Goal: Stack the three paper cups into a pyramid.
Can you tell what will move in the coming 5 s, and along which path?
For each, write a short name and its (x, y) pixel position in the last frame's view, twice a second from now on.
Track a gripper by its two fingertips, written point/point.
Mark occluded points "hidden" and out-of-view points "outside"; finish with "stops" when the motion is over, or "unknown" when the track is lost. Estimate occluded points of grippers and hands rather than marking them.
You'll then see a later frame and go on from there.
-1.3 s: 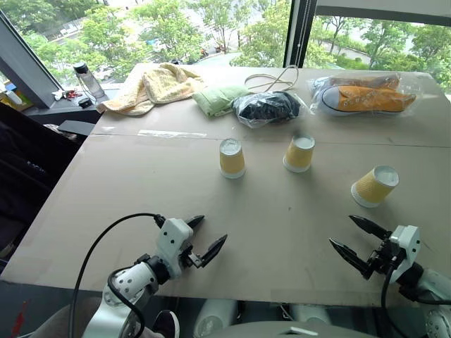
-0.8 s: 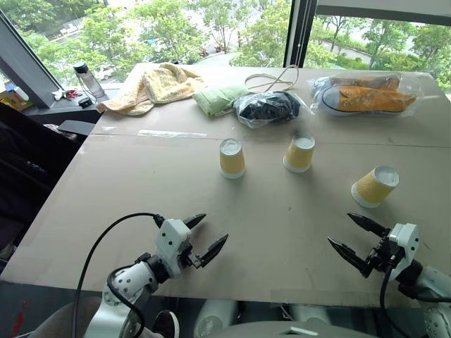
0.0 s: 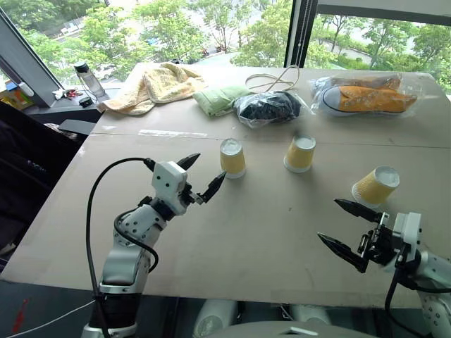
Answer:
yellow paper cup: (232, 158) (232, 158) (232, 157) (248, 171) (257, 178) (264, 182) (268, 185) stops
yellow paper cup: (299, 154) (299, 154) (299, 154) (299, 154) (299, 154) (299, 154) (299, 154) (296, 151) (296, 154) (302, 176) (304, 189)
left gripper: (200, 154)/(226, 171) (216, 143)/(239, 158) (226, 140)/(250, 151) (246, 150)/(266, 164) (250, 149)/(268, 169) (250, 144)/(267, 170) (240, 142)/(255, 173) (233, 143)/(249, 175) (233, 146)/(248, 178) (237, 155)/(249, 189) (241, 161)/(251, 196)
right gripper: (317, 233)/(334, 200) (317, 232)/(337, 199) (317, 224)/(338, 192) (317, 222)/(338, 191) (313, 202)/(337, 176) (309, 177)/(335, 158) (296, 152)/(323, 140) (289, 145)/(313, 136) (287, 148)/(310, 140) (292, 171)/(316, 161) (296, 184)/(321, 172)

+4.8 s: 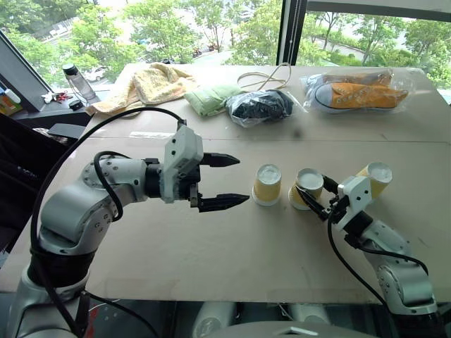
yellow paper cup: (369, 184) (369, 184) (369, 184) (369, 184) (369, 184) (368, 181) (350, 161) (314, 154) (299, 163) stops
left gripper: (240, 161)/(250, 196) (245, 160)/(253, 196) (250, 159)/(257, 196) (255, 157)/(260, 196) (268, 152)/(270, 192) (267, 152)/(270, 192) (251, 154)/(257, 190) (242, 158)/(251, 193) (242, 159)/(252, 194) (242, 158)/(252, 194) (230, 172)/(243, 204)
right gripper: (295, 185)/(319, 174) (303, 179)/(331, 167) (315, 172)/(347, 158) (327, 165)/(364, 149) (358, 168)/(398, 162) (358, 165)/(391, 162) (339, 149)/(366, 138) (301, 147)/(325, 128) (285, 158)/(306, 137) (280, 160)/(300, 132) (326, 178)/(345, 149)

